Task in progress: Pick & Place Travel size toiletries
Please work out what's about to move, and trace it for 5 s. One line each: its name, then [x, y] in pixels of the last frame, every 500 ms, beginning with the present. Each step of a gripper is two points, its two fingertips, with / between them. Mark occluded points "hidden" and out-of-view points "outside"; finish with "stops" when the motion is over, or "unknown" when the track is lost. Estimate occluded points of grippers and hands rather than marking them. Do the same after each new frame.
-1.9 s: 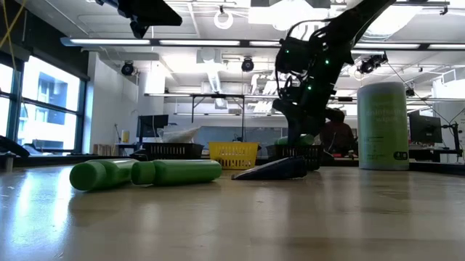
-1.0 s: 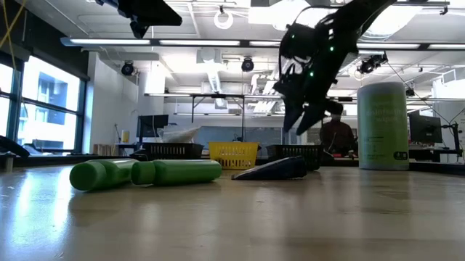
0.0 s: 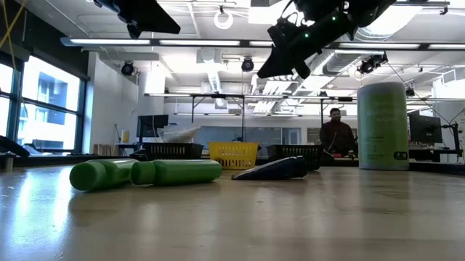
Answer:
robot's left gripper: [181, 31]/[181, 30] [179, 35]/[180, 35] [166, 40]/[167, 40] [150, 36]/[151, 37] [158, 38]/[159, 39] [178, 46]/[179, 46] [201, 67]/[201, 67] [214, 86]/[215, 86] [231, 102]/[239, 97] [242, 114]/[252, 103] [263, 130]/[272, 121]
robot's right gripper: [258, 76]/[260, 77] [258, 71]/[258, 71] [261, 64]/[261, 64] [268, 60]/[268, 60] [274, 61]/[274, 61] [283, 56]/[283, 56] [286, 56]/[286, 56] [290, 60]/[290, 60] stops

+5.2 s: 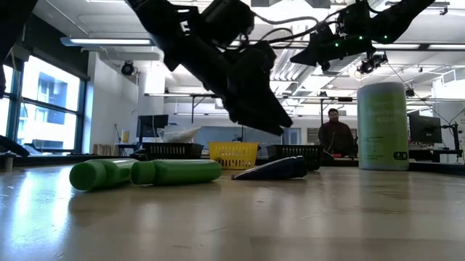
dark blue tube: [273, 170] [273, 170] [273, 170] [273, 170] [273, 170] [272, 170] [272, 169] [274, 165] [268, 148] [246, 129] [235, 125]
robot's left gripper: [280, 132]/[288, 124] [278, 162]/[286, 159] [281, 171]/[289, 171] [273, 176]/[281, 178] [272, 177]/[281, 178] [273, 177]/[279, 178] [273, 177]/[278, 177] [274, 175]/[280, 175] [268, 153]/[275, 152] [243, 130]/[249, 130] [235, 126]/[241, 125]

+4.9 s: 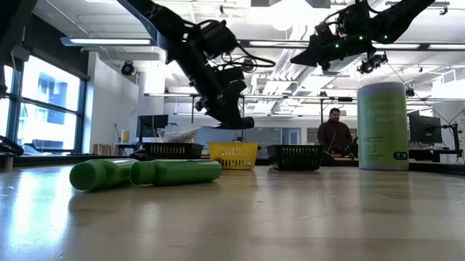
dark blue tube: [235, 124] [238, 131] [239, 138] [237, 143] [236, 145] [233, 154] stops
robot's left gripper: [235, 127]/[241, 127] [239, 134]/[247, 133] [238, 143]/[246, 141] [236, 147]/[243, 144] [234, 146]/[242, 144] [232, 144]/[244, 141] [232, 130]/[243, 128] [235, 126]/[246, 122] [235, 125]/[247, 122] [229, 128]/[244, 121] [216, 124]/[238, 111]

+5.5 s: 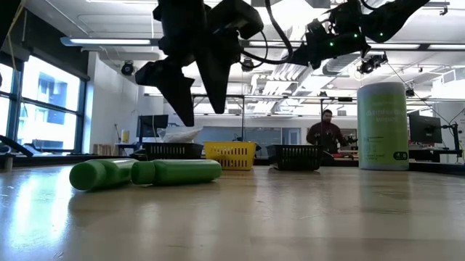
green travel bottle: [177, 172] [177, 172] [177, 172] [185, 173] [187, 173] [190, 173] [191, 173] [192, 173] [193, 173] [206, 171] [207, 171]
robot's left gripper: [189, 125]/[217, 113] [188, 127]/[215, 116] [180, 141]/[205, 133] [175, 176]/[199, 172] [175, 181]/[199, 178] [178, 181]/[194, 180] [180, 182]/[197, 180] [183, 181]/[200, 180] [187, 181]/[204, 180] [197, 178]/[212, 178] [198, 177]/[212, 178]

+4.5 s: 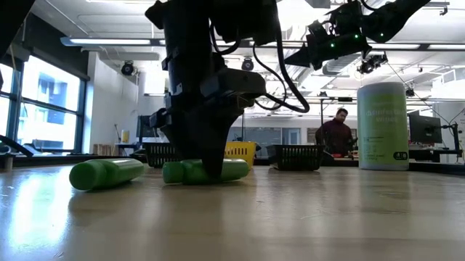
green travel bottle: [206, 171] [207, 171] [212, 170] [217, 168] [216, 167] [219, 160] [240, 132] [256, 104] [260, 76] [260, 45] [255, 36]
yellow plastic basket: [230, 155] [230, 155] [230, 155] [230, 155] [230, 155] [231, 155] [237, 155] stops
robot's left gripper: [197, 178]/[212, 178] [198, 177]/[212, 178] [203, 175]/[216, 177] [207, 180]/[220, 180] [199, 179]/[209, 177] [214, 173]/[222, 170] [238, 138]/[244, 133] [253, 116]/[259, 109] [250, 89]/[255, 85] [261, 44]/[265, 36] [253, 44]/[257, 36]
robot's right gripper: [284, 62]/[284, 62] [284, 62]/[284, 62] [284, 63]/[284, 63] [289, 66]/[289, 66] [289, 68]/[289, 68] [290, 73]/[290, 73] [304, 50]/[304, 50] [308, 48]/[308, 48] [307, 47]/[307, 47] [298, 56]/[298, 56] [275, 56]/[275, 56]

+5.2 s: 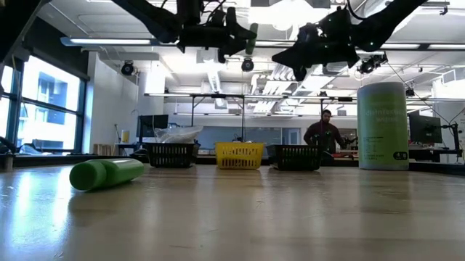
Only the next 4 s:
green travel bottle: [251, 38] [256, 36] [258, 36] [261, 34] [264, 32] [264, 31] [264, 30] [263, 30] [267, 33]
robot's left gripper: [253, 43]/[256, 35] [257, 41]/[260, 33] [264, 38]/[267, 29] [265, 39]/[268, 31] [265, 39]/[268, 30] [266, 38]/[269, 30] [266, 39]/[268, 30] [264, 42]/[269, 29] [251, 34]/[255, 20]
robot's right gripper: [272, 58]/[272, 58] [264, 60]/[265, 64] [258, 50]/[258, 60] [258, 39]/[258, 48] [256, 39]/[257, 46] [257, 41]/[257, 45] [257, 41]/[257, 45] [257, 41]/[257, 45] [261, 45]/[261, 49]

